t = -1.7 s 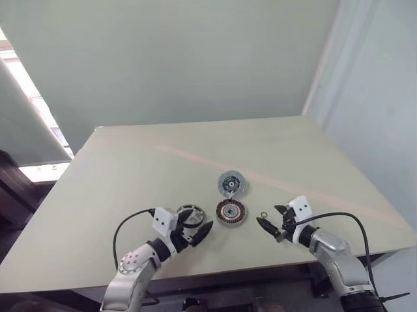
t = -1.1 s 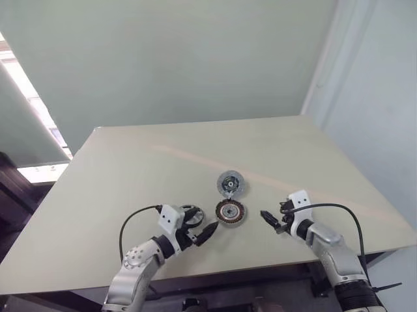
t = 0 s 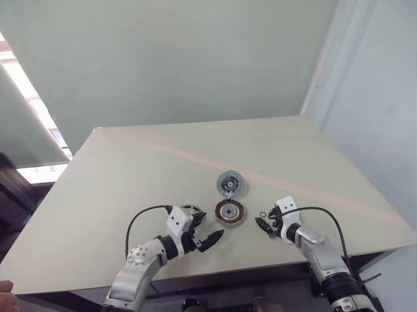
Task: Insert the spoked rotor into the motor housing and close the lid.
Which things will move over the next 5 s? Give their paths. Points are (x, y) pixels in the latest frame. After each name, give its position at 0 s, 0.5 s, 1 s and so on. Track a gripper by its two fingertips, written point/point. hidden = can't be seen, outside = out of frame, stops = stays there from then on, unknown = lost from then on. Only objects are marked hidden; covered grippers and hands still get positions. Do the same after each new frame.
small metal ring: (263, 214) (263, 214) (257, 211) (244, 211) (231, 211) stops
right gripper: (255, 218)/(271, 211) (261, 216)/(266, 213) (256, 212)/(259, 210) (243, 212)/(246, 209) (230, 212)/(233, 209) (230, 212)/(233, 209) (229, 212)/(233, 209) (229, 213)/(233, 210) (229, 213)/(233, 210) (223, 215)/(236, 206) (218, 216)/(237, 202)

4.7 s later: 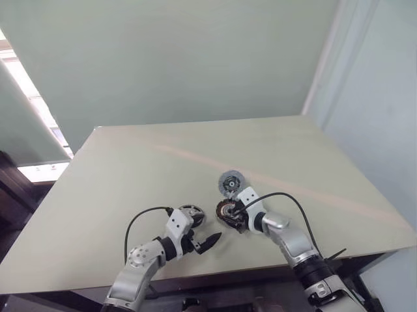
spoked rotor: (190, 216) (190, 216) (190, 216) (190, 216) (190, 216) (191, 215) (193, 211) (193, 205) (218, 200) (228, 204) (232, 207)
left gripper: (205, 216)/(222, 233) (205, 215)/(222, 232) (204, 215)/(220, 232) (193, 223)/(209, 230) (184, 230)/(197, 226) (193, 218)/(197, 213) (195, 216)/(196, 213) (194, 210)/(195, 207) (220, 203)/(221, 200) (227, 207)/(228, 204) (231, 210)/(233, 207)
right gripper: (220, 216)/(237, 203) (218, 215)/(236, 201) (218, 212)/(234, 199) (221, 207)/(232, 199) (226, 204)/(231, 201) (230, 210)/(234, 207) (235, 209)/(238, 206) (240, 207)/(243, 205) (259, 218)/(262, 215) (261, 216)/(264, 214) (262, 216)/(265, 214)

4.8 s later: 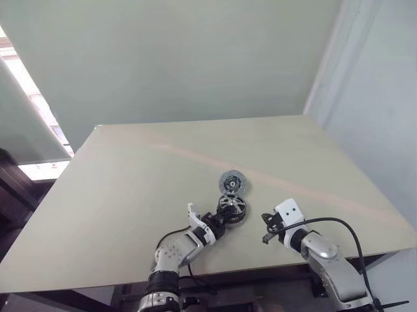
spoked rotor: (232, 206) (233, 208) (232, 209) (219, 207) (225, 207) (225, 207) (225, 207) (229, 206) stops
left gripper: (231, 209)/(233, 206) (232, 211)/(234, 207) (233, 210)/(240, 196) (215, 206)/(220, 194) (199, 201)/(210, 189) (182, 201)/(200, 199) (197, 189)/(203, 189) (210, 195)/(215, 195) (208, 194)/(212, 194) (216, 196)/(220, 197) (208, 199)/(212, 200)

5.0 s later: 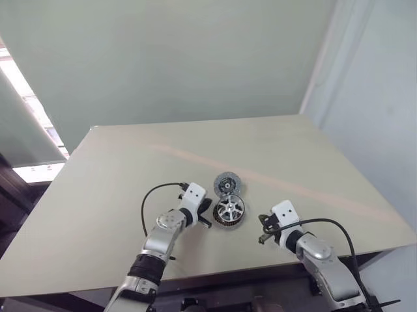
spoked rotor: (231, 209) (231, 209) (231, 209) (232, 209) (232, 209) (233, 209) (236, 208) (247, 203) (259, 200) stops
left gripper: (208, 199)/(212, 200) (216, 211)/(219, 209) (223, 212)/(225, 209) (226, 208)/(230, 202) (227, 207)/(232, 201) (228, 208)/(232, 203) (229, 208)/(233, 204) (232, 209)/(236, 205) (225, 204)/(233, 198) (209, 201)/(223, 199) (201, 200)/(216, 200)
right gripper: (259, 217)/(262, 215) (258, 216)/(261, 214) (259, 217)/(262, 215) (259, 218)/(262, 216) (259, 216)/(262, 214) (259, 217)/(262, 214) (259, 217)/(262, 215) (259, 217)/(262, 215) (260, 214)/(265, 213) (259, 206)/(273, 206) (262, 195)/(270, 203)

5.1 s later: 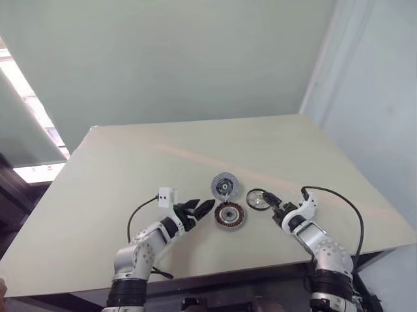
spoked rotor: (259, 200) (256, 199) (260, 195) (256, 190) (236, 191) (232, 201) (232, 201) (235, 203) (236, 199) (235, 199) (232, 202)
left gripper: (200, 200)/(215, 200) (200, 198)/(216, 199) (200, 200)/(216, 200) (203, 208)/(216, 209) (210, 219)/(218, 217) (220, 211)/(225, 208) (220, 203)/(225, 194) (223, 203)/(226, 198) (223, 200)/(225, 196) (222, 201)/(224, 197) (221, 204)/(223, 200)
right gripper: (263, 193)/(269, 202) (257, 191)/(262, 201) (263, 199)/(265, 202) (261, 195)/(263, 196) (243, 197)/(246, 191) (240, 204)/(242, 198) (240, 204)/(242, 198) (242, 207)/(244, 201) (238, 208)/(245, 193) (238, 214)/(252, 195) (243, 220)/(260, 205)

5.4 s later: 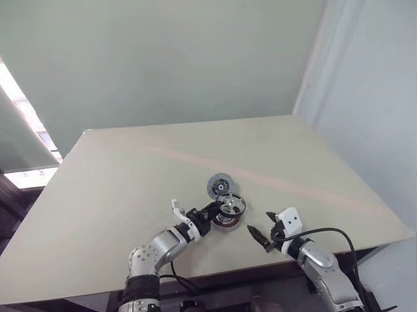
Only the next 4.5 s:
spoked rotor: (231, 205) (229, 209) (227, 209) (228, 215) stops
left gripper: (220, 207)/(222, 203) (219, 210)/(221, 206) (217, 210)/(219, 205) (203, 207)/(210, 193) (196, 197)/(211, 195) (192, 197)/(210, 201) (190, 198)/(208, 202) (191, 201)/(209, 205) (193, 204)/(211, 208) (186, 216)/(203, 228)
right gripper: (248, 226)/(266, 213) (248, 225)/(267, 212) (248, 224)/(267, 212) (248, 223)/(267, 210) (243, 216)/(262, 205) (241, 208)/(249, 203) (242, 210)/(246, 203) (246, 226)/(251, 210) (251, 242)/(256, 217) (246, 246)/(250, 214)

